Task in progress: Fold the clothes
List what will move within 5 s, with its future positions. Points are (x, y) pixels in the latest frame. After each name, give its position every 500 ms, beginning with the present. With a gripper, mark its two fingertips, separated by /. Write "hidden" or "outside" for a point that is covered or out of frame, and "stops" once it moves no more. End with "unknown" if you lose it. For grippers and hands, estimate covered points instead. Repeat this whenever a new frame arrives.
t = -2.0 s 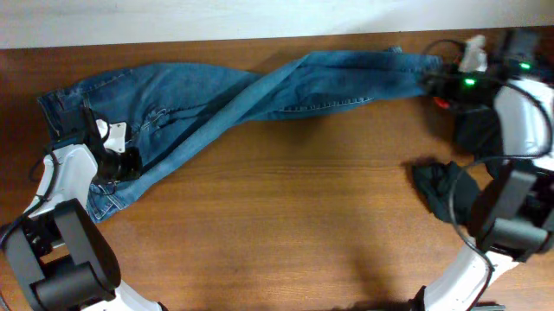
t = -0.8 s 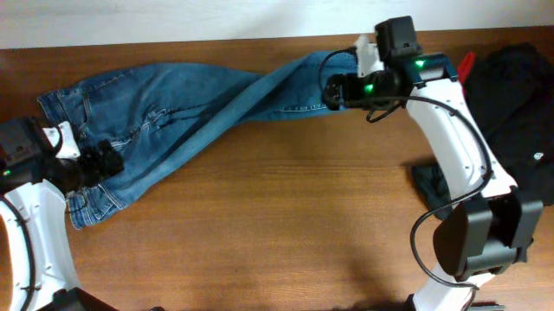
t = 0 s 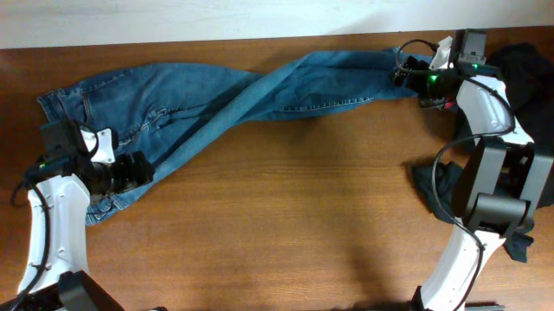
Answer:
blue jeans: (203, 111) (203, 111) (203, 111) (203, 111) (203, 111) (203, 111) (206, 118) (209, 126) (206, 128) (204, 130) (191, 137)
robot's left gripper: (117, 184)/(153, 170) (126, 194)/(163, 179) (128, 163)/(165, 154) (163, 155)/(196, 156) (165, 165)/(198, 165) (165, 167)/(198, 166) (157, 165)/(190, 163) (145, 171)/(181, 167) (101, 200)/(126, 185) (110, 192)/(110, 192) (47, 216)/(48, 215)
robot's right gripper: (391, 76)/(418, 93) (384, 96)/(411, 112) (343, 104)/(369, 111) (311, 35)/(333, 56) (342, 35)/(350, 67) (344, 59)/(345, 66) (359, 72)/(360, 73) (397, 129)/(407, 131) (408, 125)/(419, 127) (405, 128)/(417, 129) (386, 122)/(412, 125)

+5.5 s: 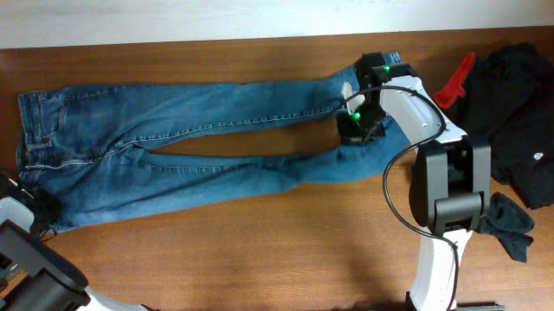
robot's right gripper: (341, 139)/(344, 139) (406, 143)/(414, 144) (376, 148)/(404, 159) (371, 135)/(371, 135) (402, 125)/(403, 125) (430, 154)/(430, 154) (391, 86)/(391, 86) (435, 143)/(460, 154) (383, 136)/(411, 151) (372, 143)/(373, 144) (377, 125)/(403, 139)

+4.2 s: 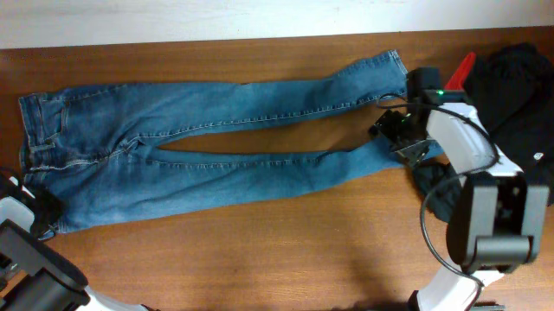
robot's left gripper: (47, 219)/(52, 214) (48, 217)/(54, 212) (48, 217)/(54, 212) (49, 218)/(55, 213) (50, 219)/(56, 213) (54, 218)/(59, 212) (55, 217)/(61, 211) (56, 217)/(61, 211) (54, 216)/(60, 211) (53, 212)/(68, 199) (22, 173)/(44, 158)
robot's right gripper: (375, 138)/(399, 161) (350, 96)/(350, 96) (400, 134)/(429, 148) (341, 129)/(367, 139) (343, 149)/(343, 149) (360, 109)/(360, 109) (367, 123)/(367, 123) (366, 121)/(380, 126) (370, 136)/(394, 144) (360, 140)/(390, 145) (352, 133)/(385, 138)

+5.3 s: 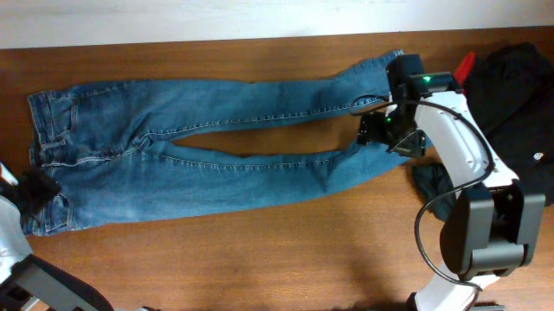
blue jeans: (190, 145) (191, 145) (197, 146) (216, 147) (234, 148) (220, 142) (206, 138) stops
robot's left gripper: (23, 212)/(51, 185) (84, 231)/(99, 211) (93, 218)/(93, 217) (76, 206)/(77, 205) (29, 185)/(30, 185) (10, 140)/(11, 139) (24, 162)/(29, 159) stops
robot's right gripper: (362, 144)/(399, 153) (370, 145)/(410, 157) (356, 172)/(386, 187) (374, 178)/(374, 178) (411, 168)/(411, 168) (362, 83)/(373, 86) (367, 97)/(405, 101) (365, 109)/(393, 91) (340, 121)/(346, 112) (338, 121)/(355, 97) (351, 127)/(351, 126)

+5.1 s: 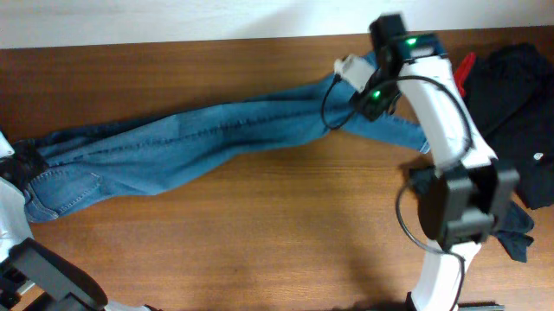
robot's left gripper: (23, 163)/(29, 159) (21, 164)/(27, 160) (9, 165)/(32, 151) (9, 152)/(13, 150) (68, 153)/(68, 153) (43, 133)/(46, 131) (90, 174)/(90, 174) (74, 185)/(74, 185) (75, 186)/(75, 186) (75, 187)/(75, 187) (63, 184)/(77, 174)
robot's right gripper: (359, 115)/(359, 114) (351, 70)/(352, 70) (350, 90)/(381, 70) (355, 76)/(393, 61) (336, 90)/(372, 81) (294, 118)/(327, 102) (268, 113)/(301, 107) (330, 76)/(365, 81) (353, 80)/(383, 90) (409, 113)/(442, 123) (426, 95)/(465, 108)

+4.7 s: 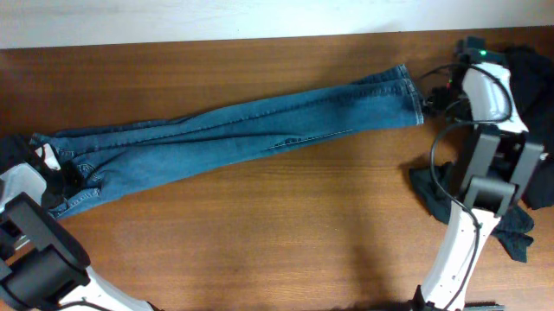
blue jeans: (216, 137) (216, 137) (216, 137) (216, 137) (219, 139) (222, 140) (330, 122) (333, 127) (308, 136) (302, 138) (301, 137)
robot's left gripper: (75, 189)/(77, 188) (54, 168)/(70, 157) (79, 133)/(98, 125) (91, 129)/(111, 123) (92, 130)/(111, 124) (92, 132)/(112, 125) (90, 131)/(112, 124) (80, 120)/(104, 113) (62, 110)/(92, 103) (63, 111)/(93, 104) (85, 106)/(103, 103)
robot's right gripper: (434, 117)/(470, 129) (417, 94)/(453, 107) (399, 106)/(430, 113) (405, 104)/(433, 112) (397, 98)/(419, 106) (399, 119)/(400, 120) (544, 41)/(546, 41) (426, 18)/(428, 18) (265, 83)/(267, 83) (210, 150)/(230, 139) (268, 90)/(286, 86)

